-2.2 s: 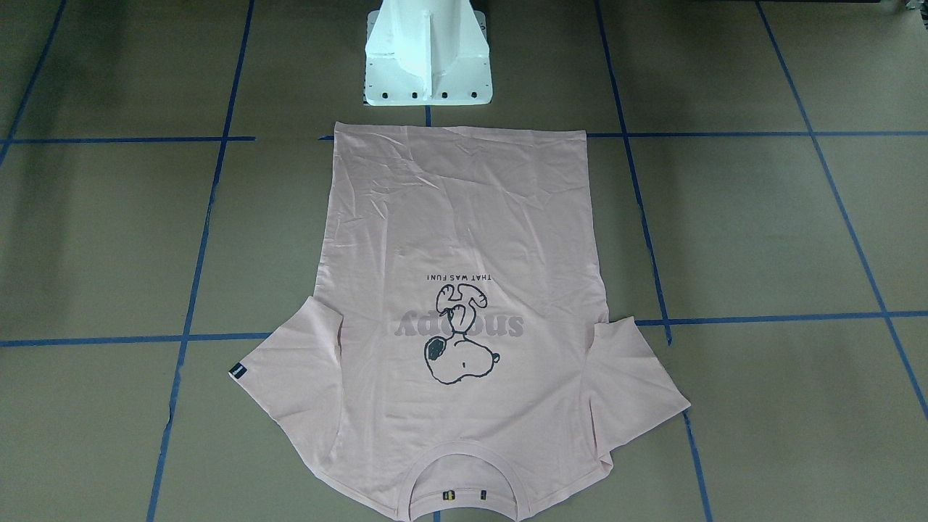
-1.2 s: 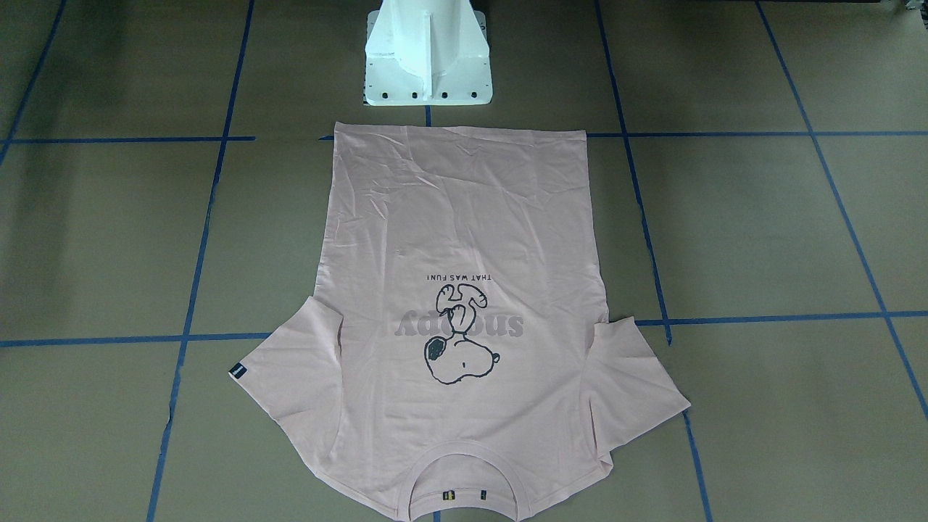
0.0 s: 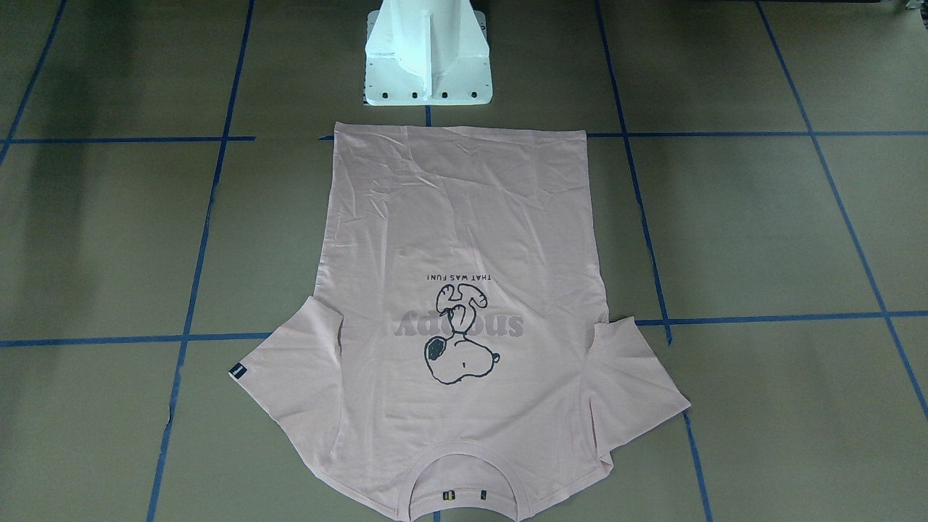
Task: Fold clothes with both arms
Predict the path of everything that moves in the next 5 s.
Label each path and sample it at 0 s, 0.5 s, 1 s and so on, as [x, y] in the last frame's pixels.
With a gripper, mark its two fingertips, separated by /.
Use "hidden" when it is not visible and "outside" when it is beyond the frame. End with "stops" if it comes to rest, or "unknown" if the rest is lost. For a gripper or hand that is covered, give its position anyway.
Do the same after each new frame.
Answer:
robot's left gripper: outside outside outside outside outside outside outside outside outside outside/[893, 218] [780, 327]/[728, 328]
robot's right gripper: outside [160, 319]/[103, 328] [250, 357]/[202, 349] [263, 373]/[222, 363] [259, 380]/[229, 373] [255, 379]/[248, 377] [275, 378]/[273, 378] [345, 372]/[344, 372] [393, 378]/[374, 373] [416, 358]/[364, 346] [317, 306]/[270, 298]

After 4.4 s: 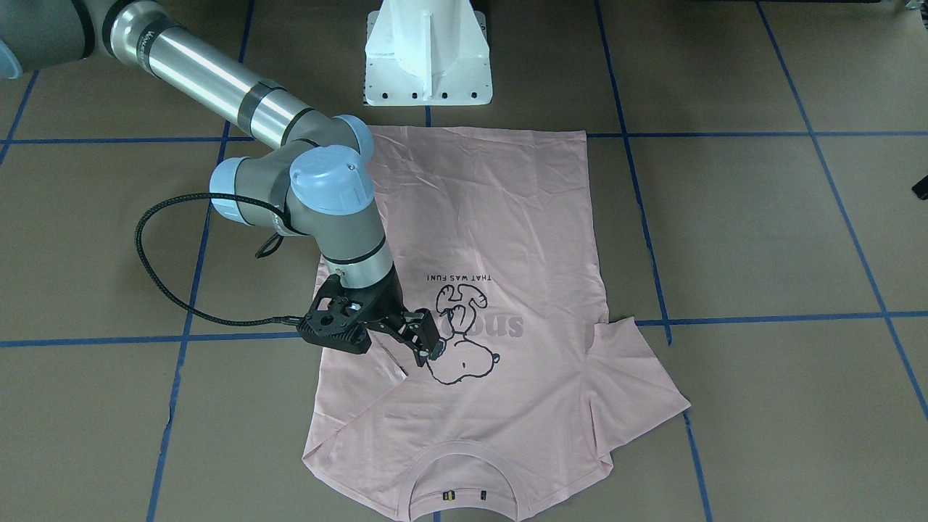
robot's left gripper: outside/[920, 197] [800, 314]/[748, 312] [731, 382]/[682, 385] [713, 397]/[672, 399] [699, 405]/[664, 406] [677, 409]/[677, 409] [643, 403]/[643, 403] [562, 407]/[561, 407] [554, 417]/[553, 417] [578, 372]/[543, 373] [594, 330]/[553, 330]
robot's right gripper: [420, 364]/[369, 352] [331, 313]/[283, 305] [289, 290]/[242, 284] [283, 283]/[237, 278] [281, 284]/[235, 278] [279, 285]/[233, 279] [280, 284]/[233, 279] [280, 286]/[234, 280] [290, 285]/[244, 279] [343, 252]/[297, 250] [387, 163]/[341, 157]

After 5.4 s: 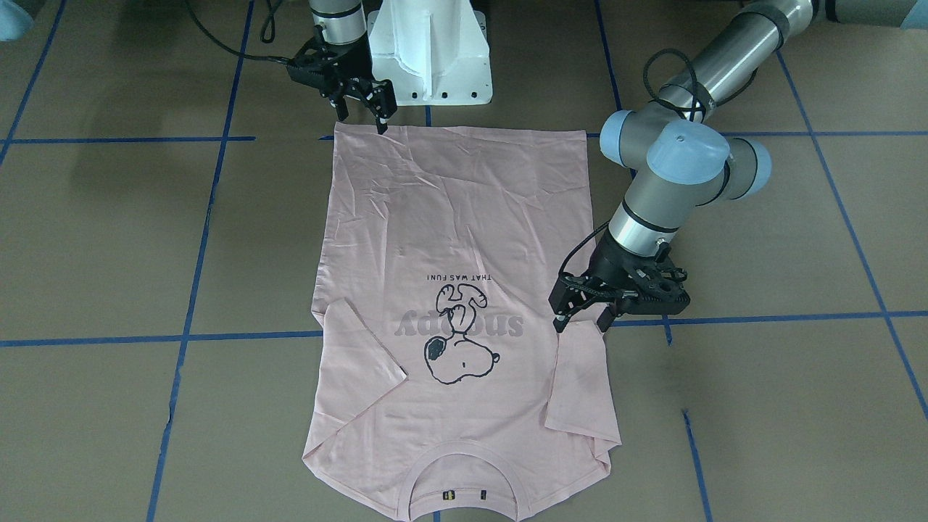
robot's left gripper: [598, 331]/[557, 331] [598, 331]/[556, 331] [597, 330]/[555, 331] [596, 330]/[554, 330] [596, 329]/[555, 330] [597, 315]/[557, 315] [620, 203]/[587, 203] [610, 152]/[585, 157] [596, 146]/[576, 151] [592, 142]/[573, 146] [582, 141]/[578, 142]
robot's right gripper: [383, 133]/[346, 121] [358, 133]/[337, 121] [355, 134]/[335, 122] [352, 134]/[334, 123] [347, 132]/[338, 127] [347, 126]/[346, 126] stops

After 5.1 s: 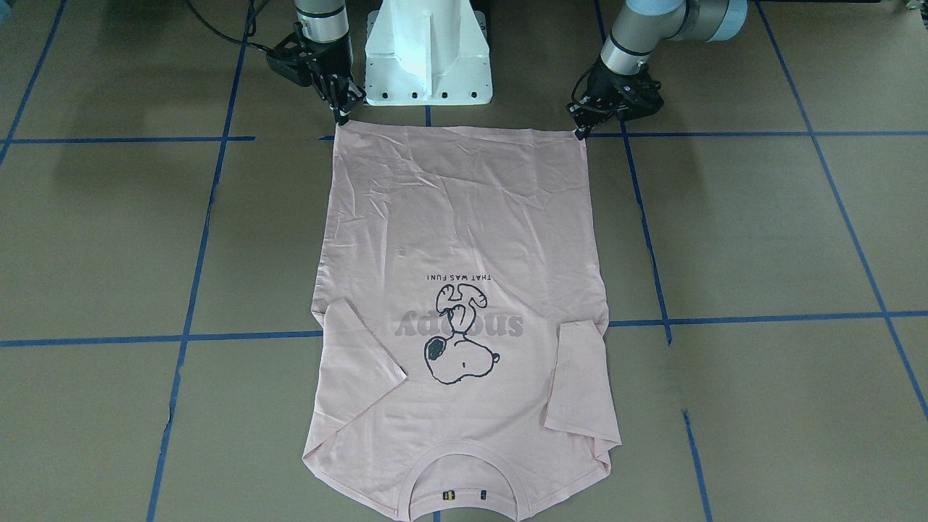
pink Snoopy T-shirt: [461, 326] [455, 313] [448, 299] [448, 305] [453, 329] [458, 352] [458, 357] stops
robot's left gripper: [579, 141]/[579, 141] [564, 125]/[563, 125] [543, 97]/[542, 98] [528, 134]/[527, 135] [565, 253]/[565, 253] [611, 332]/[610, 333] [623, 374]/[622, 374] [625, 392]/[625, 393] [623, 403]/[622, 403] [628, 399]/[623, 401] [641, 386]/[632, 388]
robot's right gripper: [344, 125]/[343, 124] [327, 119]/[326, 119] [303, 100]/[303, 99] [316, 149]/[315, 149] [316, 260]/[315, 260] [303, 357]/[303, 357] [291, 399]/[290, 399] [295, 424]/[294, 423] [291, 427]/[290, 426] [303, 431]/[292, 425] [323, 426]/[302, 415]

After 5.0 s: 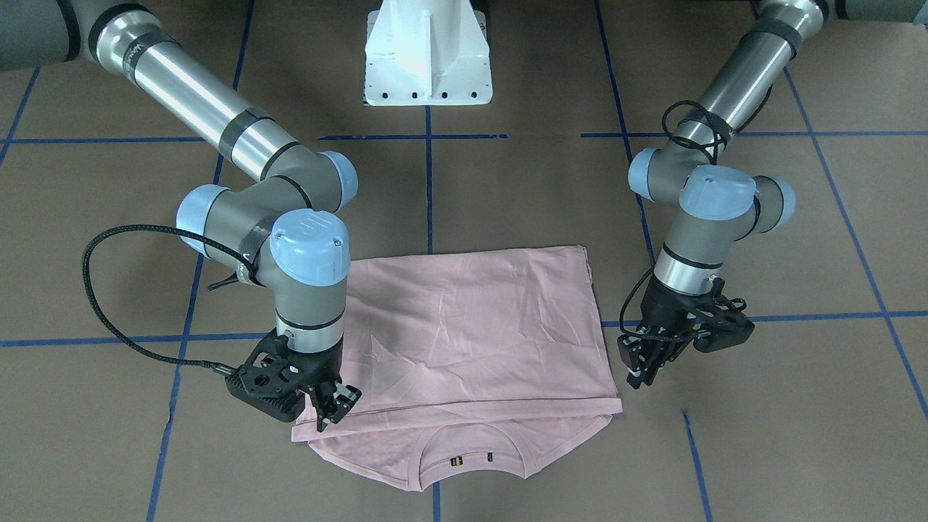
pink Snoopy T-shirt: [457, 362] [457, 362] [457, 362] [457, 362] [452, 355] [416, 301] [379, 247] [347, 199] stops
robot's left gripper: [641, 386]/[633, 389] [637, 378]/[622, 381] [624, 372]/[609, 374] [621, 370]/[606, 373] [618, 368]/[603, 371] [615, 367]/[601, 369] [607, 361]/[591, 362] [585, 340]/[565, 339] [564, 300]/[539, 298] [551, 209]/[520, 210] [506, 182]/[474, 190]
robot's right gripper: [321, 428]/[301, 418] [343, 319]/[317, 306] [324, 261]/[301, 246] [320, 280]/[299, 264] [320, 288]/[301, 272] [310, 272]/[309, 272] [290, 170]/[290, 170] [294, 54]/[289, 52] [318, 78]/[289, 69] [310, 152]/[276, 139] [289, 213]/[252, 198]

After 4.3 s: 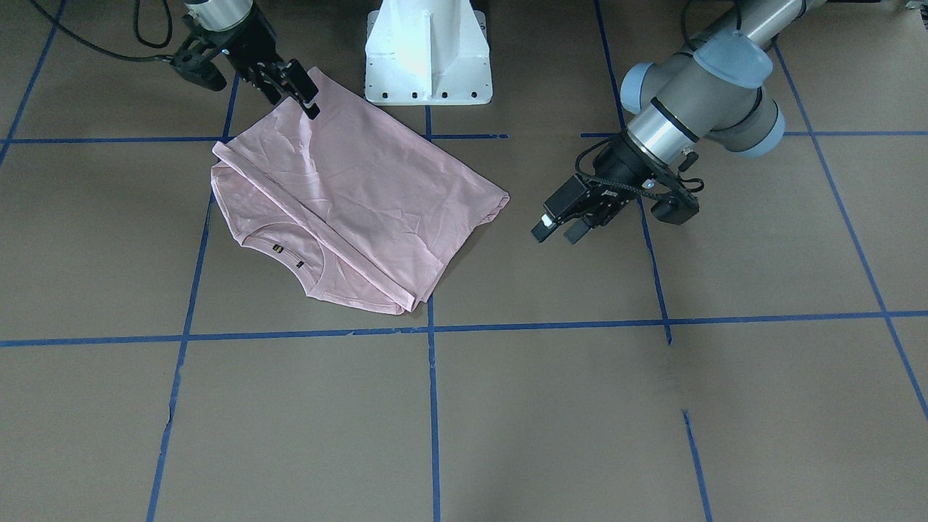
pink Snoopy T-shirt: [349, 200] [349, 200] [349, 200] [349, 200] [349, 200] [349, 200] [349, 200] [349, 200] [349, 200] [367, 216] [407, 254]
robot's left gripper: [565, 249]/[534, 246] [520, 187]/[487, 194] [502, 177]/[470, 186] [512, 175]/[480, 187] [514, 182]/[486, 194] [512, 188]/[488, 199] [510, 195]/[486, 206] [509, 198]/[489, 207] [502, 203]/[495, 206] [509, 215]/[508, 215] [540, 324]/[539, 324]
robot's right gripper: [316, 115]/[280, 102] [297, 197]/[262, 182] [288, 209]/[250, 196] [290, 202]/[251, 190] [290, 203]/[251, 192] [290, 206]/[251, 194] [290, 210]/[252, 197] [295, 215]/[256, 201] [298, 214]/[259, 201] stops

